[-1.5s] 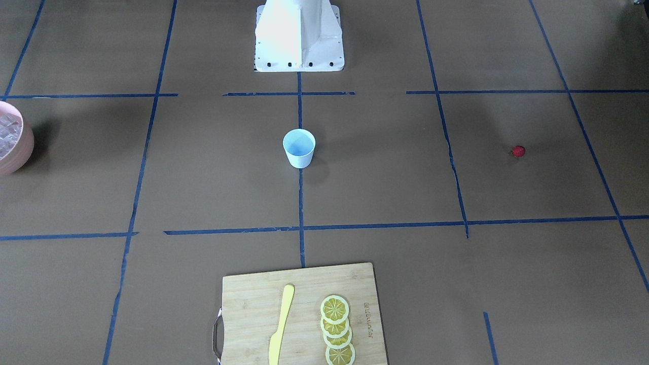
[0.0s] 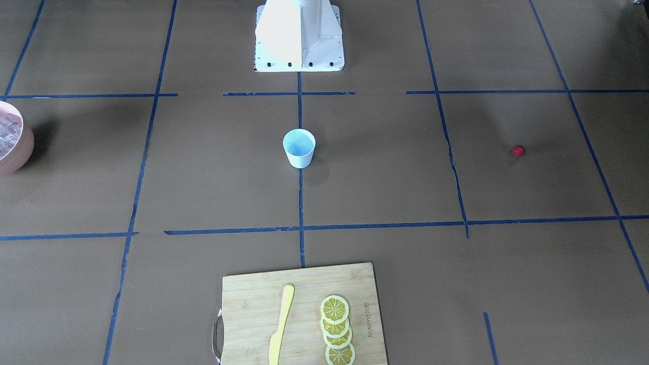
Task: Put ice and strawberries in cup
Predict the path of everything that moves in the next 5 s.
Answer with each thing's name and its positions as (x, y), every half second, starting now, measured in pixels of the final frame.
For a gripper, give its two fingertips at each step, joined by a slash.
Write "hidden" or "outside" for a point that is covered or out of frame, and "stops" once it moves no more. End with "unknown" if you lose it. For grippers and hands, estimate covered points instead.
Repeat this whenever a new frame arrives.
clear ice cube: hidden hidden hidden hidden hidden hidden hidden hidden hidden (43, 123) (157, 120)
robot's left gripper: outside outside outside outside outside outside/(647, 109) outside/(647, 109) outside/(646, 107) outside/(646, 106) outside/(646, 104) outside/(641, 92)
robot's right gripper: outside outside outside (8, 122)/outside (10, 127)/outside (8, 130)/outside (5, 133)/outside outside (1, 128)/outside (43, 122)/(36, 120) (176, 114)/(170, 112)

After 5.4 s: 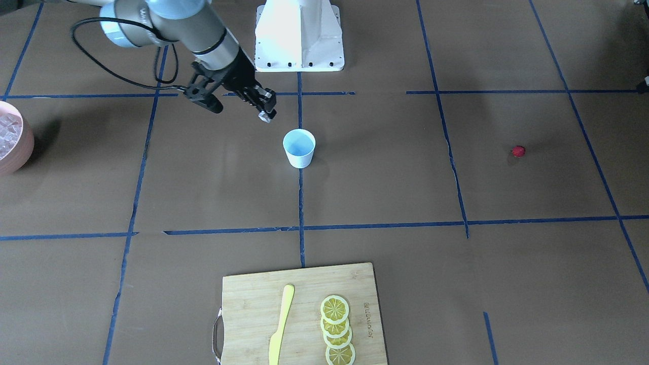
clear ice cube: (265, 117) (276, 122) (287, 128) (295, 132) (295, 132) (298, 147) hidden hidden hidden hidden hidden
robot's right gripper: (272, 118)/(266, 115) (305, 130)/(299, 127) (307, 138)/(301, 135) (312, 141)/(295, 132) (312, 141)/(295, 132) (312, 141)/(295, 132) (312, 141)/(295, 132) (273, 144)/(256, 135) (136, 137)/(113, 131) (24, 117)/outside outside

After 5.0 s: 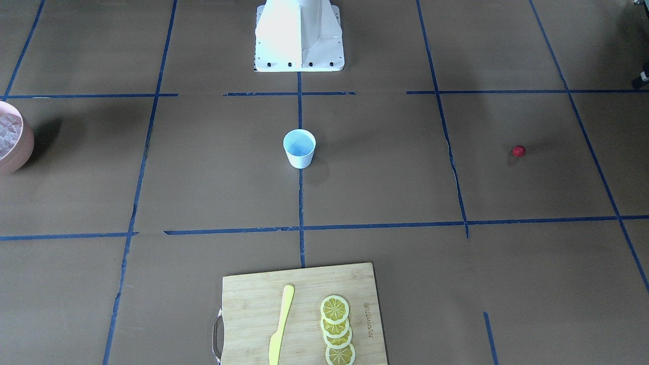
clear ice cube: hidden hidden hidden hidden hidden hidden hidden hidden (74, 120) (172, 113) (277, 121)
robot's right gripper: outside outside outside outside outside outside outside outside (38, 122)/(29, 123) (184, 112)/(177, 113) (286, 122)/(279, 121)

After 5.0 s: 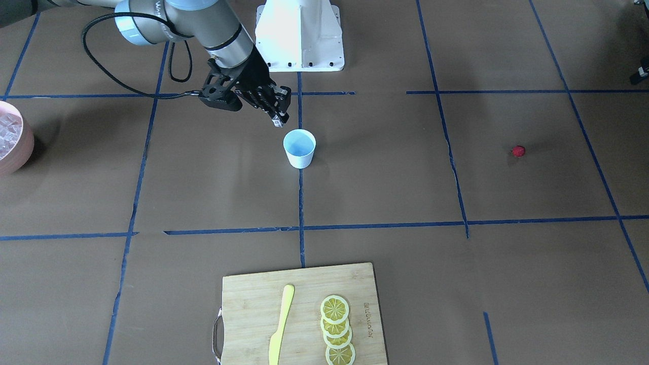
clear ice cube: (277, 121) (285, 125) (290, 129) (295, 134) (297, 146) (298, 152) stops
robot's right gripper: (285, 122)/(278, 121) (297, 129)/(290, 128) (299, 134)/(292, 132) (302, 138)/(294, 136) (306, 140)/(287, 135) (297, 137)/(278, 132) (200, 124)/(176, 122) (75, 113)/(40, 116) (12, 111)/outside (7, 130)/outside (5, 137)/outside

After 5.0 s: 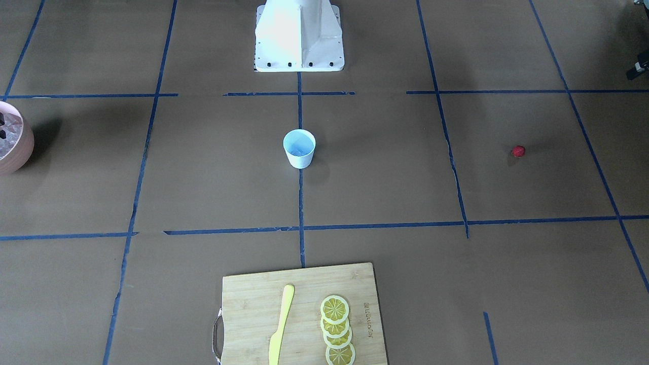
clear ice cube: hidden hidden hidden hidden hidden hidden hidden hidden (277, 88) (286, 106) (298, 131)
robot's right gripper: (5, 137)/outside (3, 141)/outside (0, 145)/outside outside outside outside (40, 106)/(32, 108) (160, 87)/(153, 88) (268, 86)/(261, 85) (299, 115)/(291, 113) (308, 141)/(301, 139)

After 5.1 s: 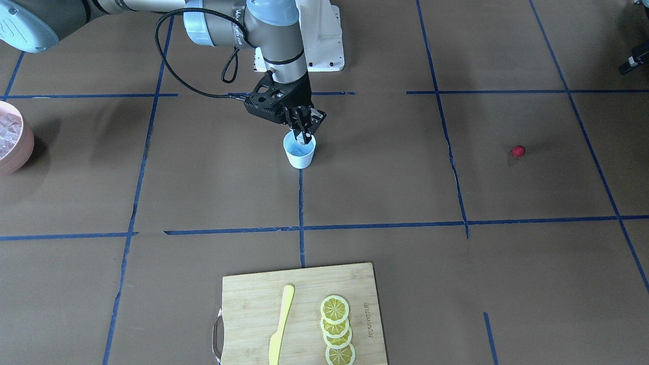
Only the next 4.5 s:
robot's left gripper: outside/(621, 71) outside/(621, 71) outside/(621, 71) outside/(621, 71) (648, 78)/(620, 71) (634, 82)/(607, 73) (609, 99)/(577, 94) (571, 116)/(539, 114) (547, 136)/(514, 134) (539, 147)/(506, 147)
robot's right gripper: (308, 144)/(301, 141) (308, 146)/(300, 143) (307, 145)/(300, 142) (309, 147)/(296, 141) (302, 142)/(288, 136) (218, 130)/(198, 123) (91, 123)/(52, 119) outside outside outside

